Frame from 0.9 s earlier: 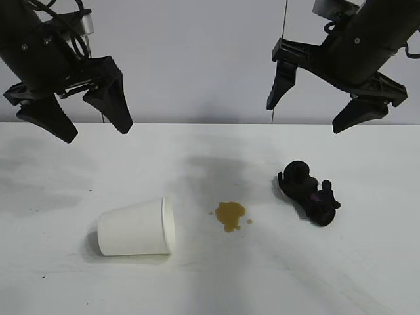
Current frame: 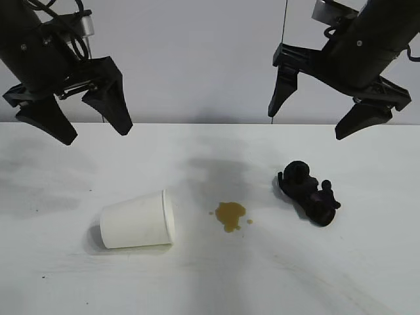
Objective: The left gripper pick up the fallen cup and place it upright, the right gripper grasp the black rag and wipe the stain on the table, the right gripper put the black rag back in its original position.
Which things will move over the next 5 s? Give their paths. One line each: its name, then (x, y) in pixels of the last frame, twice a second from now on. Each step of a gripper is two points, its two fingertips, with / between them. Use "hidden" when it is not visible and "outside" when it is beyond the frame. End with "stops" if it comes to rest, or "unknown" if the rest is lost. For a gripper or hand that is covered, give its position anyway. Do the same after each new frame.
white paper cup: (138, 221) (137, 223) (138, 222) (137, 220) (137, 214) (134, 190) (130, 161) (130, 143) (130, 161) (130, 175) (130, 182)
robot's left gripper: (89, 147)/(125, 139) (137, 158)/(153, 174) (161, 201)/(164, 238) (161, 220)/(164, 259) (162, 224)/(164, 247) (160, 159)/(166, 175) (132, 113)/(139, 124) (142, 128)/(146, 139) (141, 154)/(144, 165) (140, 161)/(143, 173) (139, 170)/(142, 183)

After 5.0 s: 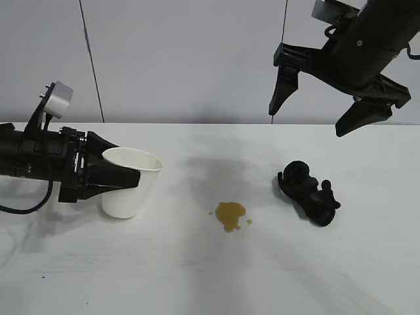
white paper cup: (130, 182) (105, 189) stops
black rag: (308, 194) (308, 194) (308, 194) (308, 194) (312, 194) (254, 196) (234, 211) (277, 197) (240, 216) (259, 214) (308, 201)
robot's left gripper: (139, 170)/(142, 183) (130, 142)/(141, 146) (80, 102)/(113, 91) (63, 129)/(101, 116) (63, 130)/(101, 117) stops
robot's right gripper: (285, 120)/(327, 133) (285, 120)/(327, 132) (288, 119)/(330, 130) (309, 167)/(350, 170) (315, 199)/(321, 199) (253, 176)/(259, 176) (231, 224)/(237, 224) (293, 198)/(298, 198) (224, 225)/(230, 225) (285, 207)/(290, 207) (305, 199)/(346, 200)

